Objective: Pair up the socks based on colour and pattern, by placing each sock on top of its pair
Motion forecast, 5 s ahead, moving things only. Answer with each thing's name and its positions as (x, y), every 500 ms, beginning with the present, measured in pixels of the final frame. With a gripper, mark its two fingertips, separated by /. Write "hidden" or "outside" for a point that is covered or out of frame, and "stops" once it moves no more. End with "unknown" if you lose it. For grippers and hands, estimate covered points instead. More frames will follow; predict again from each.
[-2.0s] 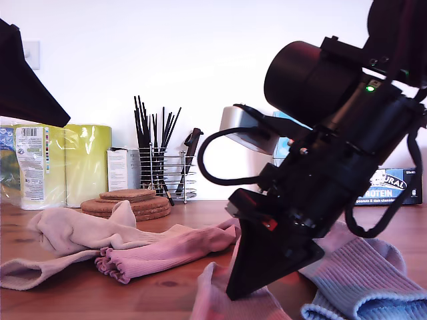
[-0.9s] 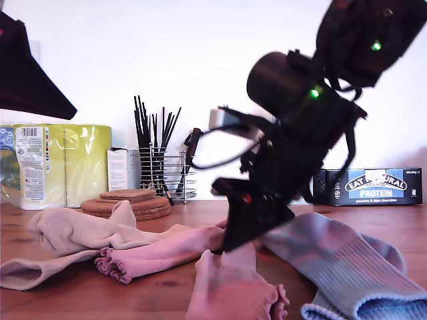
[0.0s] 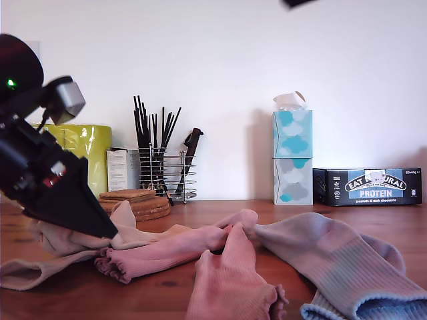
pink frilled sock: (172, 249) (183, 223) (195, 196) (205, 176) (213, 171) (223, 233) (227, 278) stops
beige ribbed sock: (97, 233) (98, 234) (98, 235) (99, 236) (99, 236) (99, 236) (99, 236) (99, 236) (99, 236) (99, 236) (106, 239)
left gripper: (116, 235)/(111, 236) (140, 196)/(134, 197) (164, 157)/(157, 158) (186, 125)/(179, 126) (209, 106)/(201, 107) (233, 96)/(212, 116) (230, 113)/(206, 133) (137, 141)/(132, 141) (53, 173)/(49, 174) (65, 174)/(51, 175) (83, 223)/(67, 216)
right gripper: (287, 5)/(290, 6) (298, 25)/(298, 23) (310, 45)/(306, 41) (320, 61)/(313, 55) (324, 64)/(316, 57) (326, 65)/(318, 59) (322, 63)/(315, 57) (363, 18)/(357, 12) outside outside outside

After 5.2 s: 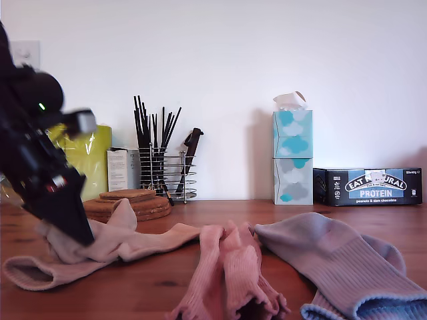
pink frilled sock: (232, 283) (232, 283) (240, 284) (250, 283) stops
pink frilled sock: (227, 278) (227, 278) (233, 279) (244, 278) stops
beige ribbed sock: (109, 241) (115, 247) (113, 277) (135, 244) (141, 217) (147, 240) (127, 252) (117, 256) (117, 255) (119, 233) (136, 170)
beige ribbed sock: (77, 253) (73, 260) (83, 293) (80, 277) (95, 255) (103, 271) (93, 279) (93, 278) (94, 278) (97, 278) (99, 278)
left gripper: (91, 243)/(73, 233) (89, 257)/(81, 248) (95, 291)/(84, 275) (117, 235)/(103, 225) (130, 212)/(115, 205) (131, 249)/(115, 239) (119, 261)/(99, 250) (102, 248)/(64, 245) (85, 240)/(59, 238) (76, 211)/(62, 206) (86, 120)/(72, 118)

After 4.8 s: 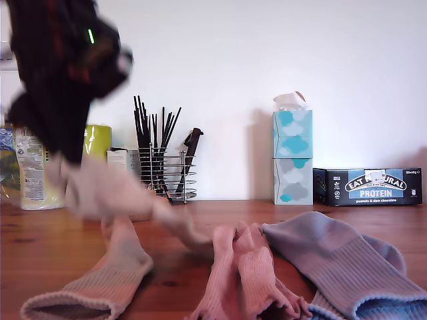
beige ribbed sock: (120, 199) (159, 128) (171, 112) (183, 96) (198, 64) (176, 25) (145, 8) (137, 31) (128, 59) (119, 87) (103, 95)
left gripper: (75, 164)/(63, 160) (102, 53)/(85, 55) outside outside outside outside outside outside outside (152, 46)/(143, 45) (138, 48)/(129, 49)

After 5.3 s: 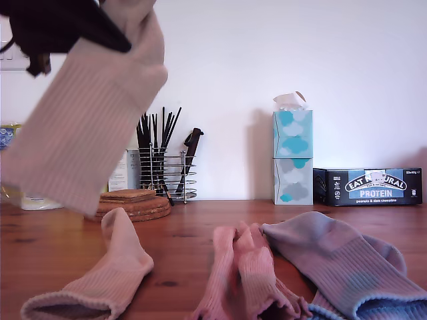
beige ribbed sock: (93, 100) (104, 129) (113, 181) (110, 216) (112, 231) (109, 246) (111, 245) (115, 241) stops
left gripper: (129, 49)/(121, 51) (132, 74)/(125, 78) (141, 129)/(133, 132) (136, 175)/(128, 176) (136, 209)/(129, 209) (132, 231)/(125, 230) (122, 221)/(110, 221) (110, 204)/(93, 205) (94, 132)/(86, 132) (85, 88)/(81, 89) outside

